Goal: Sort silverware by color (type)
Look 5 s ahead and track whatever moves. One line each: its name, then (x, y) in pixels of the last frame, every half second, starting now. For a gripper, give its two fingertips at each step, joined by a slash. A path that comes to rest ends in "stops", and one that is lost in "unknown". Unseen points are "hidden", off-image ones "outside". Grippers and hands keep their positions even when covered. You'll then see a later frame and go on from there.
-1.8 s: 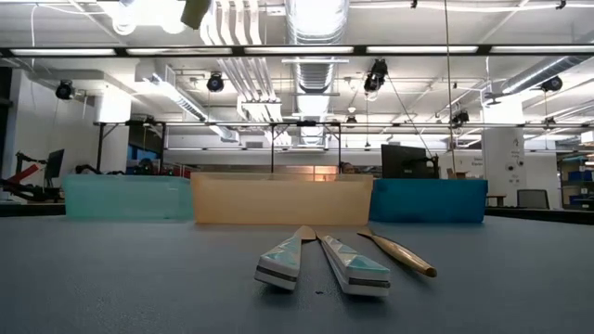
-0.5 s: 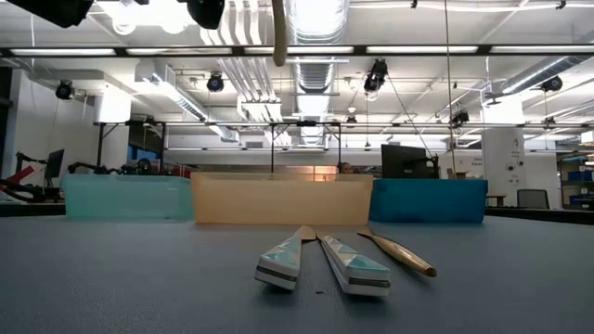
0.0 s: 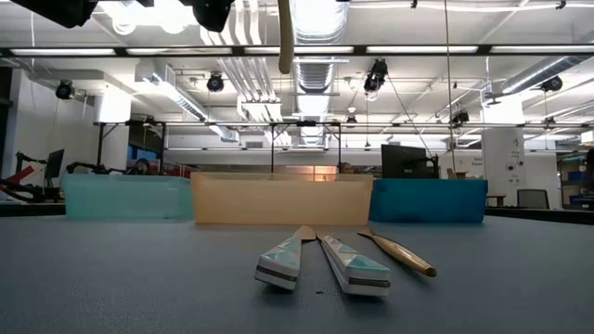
gold knife: (283, 19) (283, 19) (285, 22) (286, 25) (293, 33) (304, 47) (346, 89) (371, 108) (385, 120) (404, 132) (413, 152)
robot's left gripper: outside outside outside outside outside (230, 28)/(236, 31) (220, 60)/(227, 67) (212, 66)/(220, 74) stops
robot's right gripper: outside outside outside outside outside/(260, 1) (285, 43)/(288, 44) (326, 90)/(329, 91) (351, 117)/(355, 119) (367, 139)/(372, 140) (391, 153)/(397, 153) (402, 169)/(407, 169)

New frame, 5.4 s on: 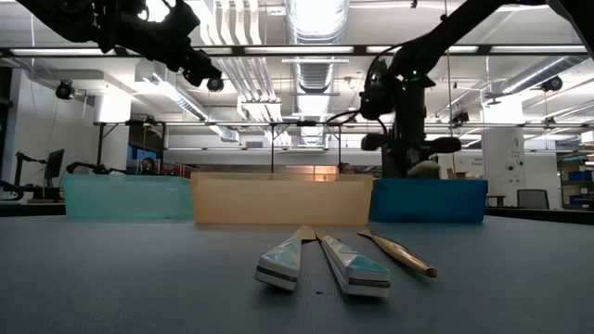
robot's right gripper: (406, 185)/(411, 186) (402, 188)/(407, 188) (407, 197)/(413, 197) (401, 197)/(406, 197) (400, 197)/(405, 198) (400, 212)/(405, 212) (403, 212)/(408, 212) (403, 212)/(408, 212) (402, 212)/(408, 212) (403, 212)/(408, 212) (398, 212)/(412, 212)

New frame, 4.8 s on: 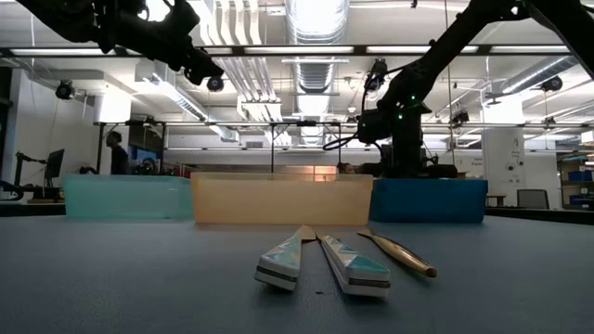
robot's right gripper: (401, 212)/(409, 212) (396, 209)/(409, 209) (397, 204)/(398, 204) (399, 209)/(400, 209) (397, 213)/(398, 213) (386, 207)/(387, 207) (402, 200)/(403, 200) (408, 207)/(409, 207) (408, 209)/(409, 209) (409, 211)/(409, 210) (415, 214)/(416, 214)

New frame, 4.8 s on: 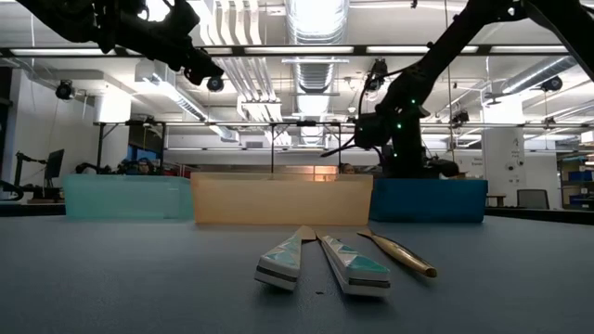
robot's left gripper: (213, 64)/(221, 71) (213, 64)/(221, 71) (213, 64)/(221, 71) (213, 64)/(221, 71) (213, 64)/(221, 71) (223, 52)/(231, 55) (234, 54)/(240, 49) (237, 27)/(239, 12) (237, 9)/outside stops
robot's right gripper: (414, 215)/(415, 214) (404, 207)/(405, 207) (400, 207)/(401, 207) (406, 207)/(406, 207) (409, 192)/(409, 192) (391, 145)/(391, 145) (371, 125)/(372, 125) (360, 145)/(361, 146) (348, 159)/(348, 160) (363, 194)/(364, 194) (371, 228)/(372, 228)

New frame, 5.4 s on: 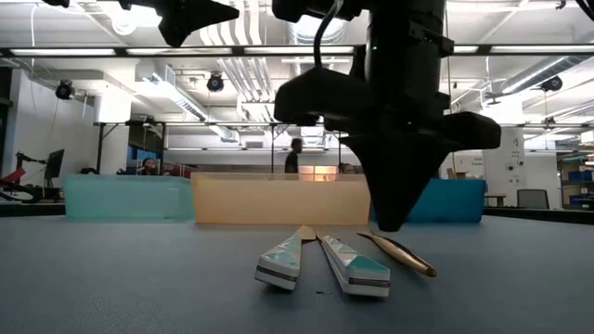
gold knife: (398, 251) (398, 251) (398, 251) (398, 251) (398, 251) (382, 252) (460, 250) (461, 226) (416, 181) (368, 163) (368, 170)
robot's left gripper: (237, 11)/outside (236, 15)/outside (236, 14)/outside (236, 15)/outside (236, 15)/outside (236, 15)/outside (236, 15)/outside (236, 16)/outside (236, 16)/outside outside (265, 47)/(254, 36)
robot's right gripper: (388, 231)/(389, 231) (379, 229)/(385, 229) (368, 230)/(394, 230) (361, 230)/(390, 230) (364, 246)/(391, 246) (391, 250)/(414, 247) (402, 250)/(404, 250) (397, 222)/(397, 222) (367, 141)/(367, 141) (336, 126)/(336, 126) (335, 135)/(335, 135)

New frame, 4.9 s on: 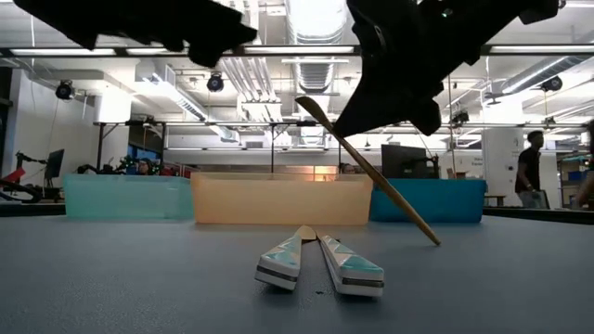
gold knife: (368, 170) (368, 170) (368, 170) (367, 166) (354, 148) (304, 159) (249, 210) (251, 224) stops
knife with teal and white patterned handle: (284, 259) (284, 259) (284, 259) (284, 259) (284, 259) (283, 260) (290, 261) (303, 261) stops
robot's left gripper: (253, 32)/(239, 19) (295, 89)/(292, 82) (310, 102)/(308, 94) (314, 92)/(314, 91) (309, 66)/(309, 66) (314, 43)/(314, 43) (303, 61)/(303, 61) (265, 142)/(265, 142) (261, 143)/(261, 143) (243, 160)/(243, 160) (247, 194)/(245, 197)
robot's right gripper: (335, 134)/(335, 134) (332, 132)/(332, 132) (332, 132)/(332, 132) (332, 131)/(332, 132) (330, 119)/(333, 122) (321, 112)/(327, 117) (326, 126)/(327, 126) (333, 132)/(333, 132) (330, 178)/(331, 179) (316, 187)/(317, 187) (317, 187)/(318, 187)

